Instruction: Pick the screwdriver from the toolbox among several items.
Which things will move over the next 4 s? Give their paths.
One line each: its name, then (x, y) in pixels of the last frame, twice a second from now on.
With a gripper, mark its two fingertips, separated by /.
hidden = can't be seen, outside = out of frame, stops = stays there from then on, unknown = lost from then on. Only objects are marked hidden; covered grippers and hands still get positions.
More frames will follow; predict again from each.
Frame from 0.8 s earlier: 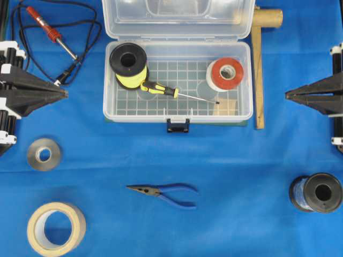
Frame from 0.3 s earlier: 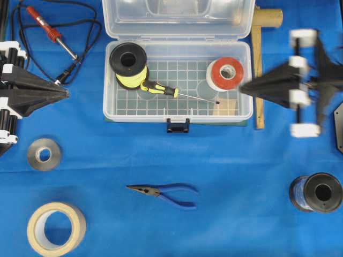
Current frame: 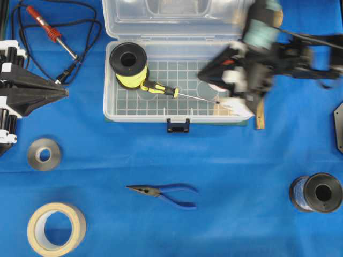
yellow and black screwdriver: (177, 93) (177, 93) (177, 93) (181, 106) (185, 119) (178, 149) (170, 173) stops
robot's left gripper: (63, 92)/(62, 96) (63, 92)/(62, 96) (63, 94)/(62, 97) (61, 94)/(60, 97) (57, 93)/(57, 96) (53, 91)/(53, 95) stops
robot's right gripper: (200, 80)/(203, 72) (158, 92)/(175, 71) (160, 100)/(174, 82) (164, 97)/(171, 88) (174, 92)/(182, 80) (161, 164)/(167, 152) (153, 176)/(159, 164) (153, 181)/(167, 153) (190, 151)/(203, 114)

